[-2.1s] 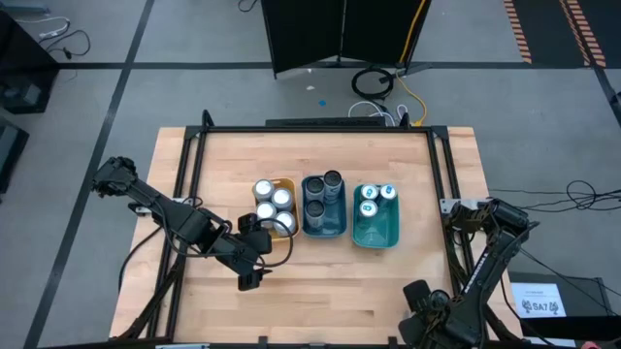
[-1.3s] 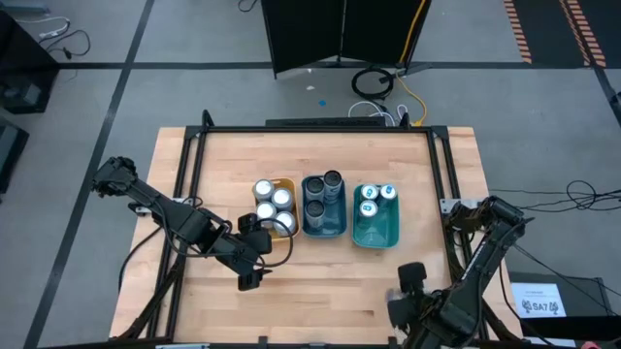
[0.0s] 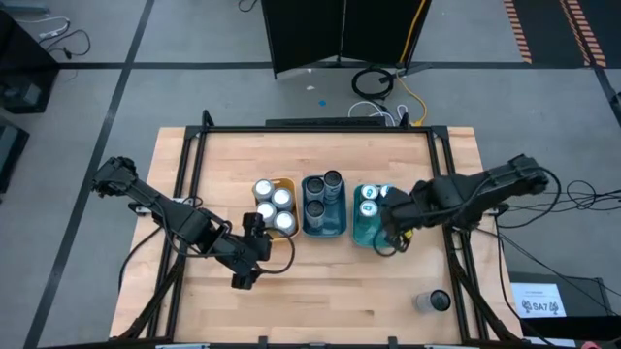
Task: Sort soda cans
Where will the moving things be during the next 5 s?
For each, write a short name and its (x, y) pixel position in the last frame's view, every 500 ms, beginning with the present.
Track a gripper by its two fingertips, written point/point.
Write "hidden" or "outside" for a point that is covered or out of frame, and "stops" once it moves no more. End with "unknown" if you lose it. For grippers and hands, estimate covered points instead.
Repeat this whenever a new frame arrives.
robot's right gripper: (394, 227)/(403, 214) (387, 218)/(395, 205) (384, 220)/(392, 208) (384, 220)/(394, 208) (383, 220)/(394, 208) (382, 221)/(395, 207) (382, 219)/(399, 205) (393, 231)/(411, 223) (419, 275)/(439, 266) (425, 300)/(446, 294) (426, 310)/(447, 300)

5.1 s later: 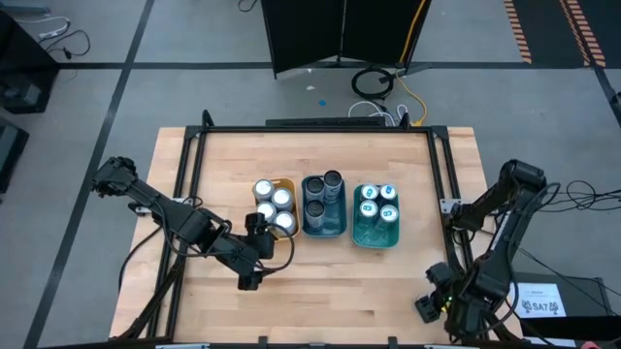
gray can with black top: hidden hidden (353, 231) (347, 204) hidden hidden hidden (332, 201) stops
robot's left gripper: (278, 240)/(276, 271) (278, 240)/(276, 271) (278, 240)/(276, 271) (279, 238)/(276, 269) (280, 234)/(278, 264) (278, 233)/(277, 263) (279, 233)/(277, 264) (278, 233)/(277, 264) (280, 233)/(272, 262) (283, 223)/(277, 253) (251, 194)/(250, 222)
robot's right gripper: (425, 310)/(446, 300) (427, 310)/(441, 305) (373, 279)/(384, 269) (354, 212)/(366, 202) (338, 214)/(349, 201) (335, 214)/(344, 202) (331, 217)/(343, 201) (335, 213)/(351, 194) (381, 234)/(392, 209) (374, 260)/(381, 234) (388, 240)/(390, 216)

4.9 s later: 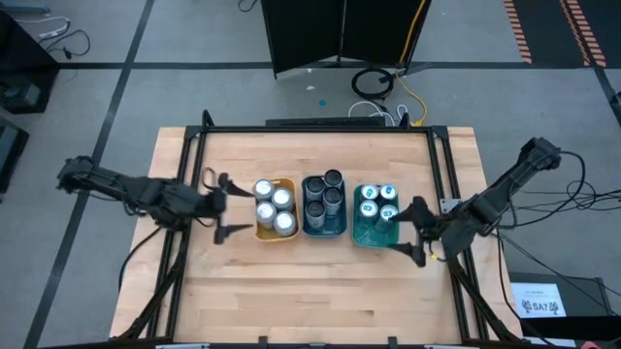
robot's left gripper: (257, 198)/(255, 226) (240, 192)/(237, 218) (246, 197)/(244, 222) (247, 197)/(244, 222) (246, 193)/(245, 218) (239, 177)/(246, 199) stops
robot's right gripper: (385, 246)/(387, 221) (394, 234)/(394, 211) (394, 234)/(394, 212) (394, 235)/(394, 211) (390, 232)/(390, 207) (388, 229)/(387, 202) (382, 220)/(381, 196) (391, 216)/(390, 192) (392, 223)/(389, 200) stops

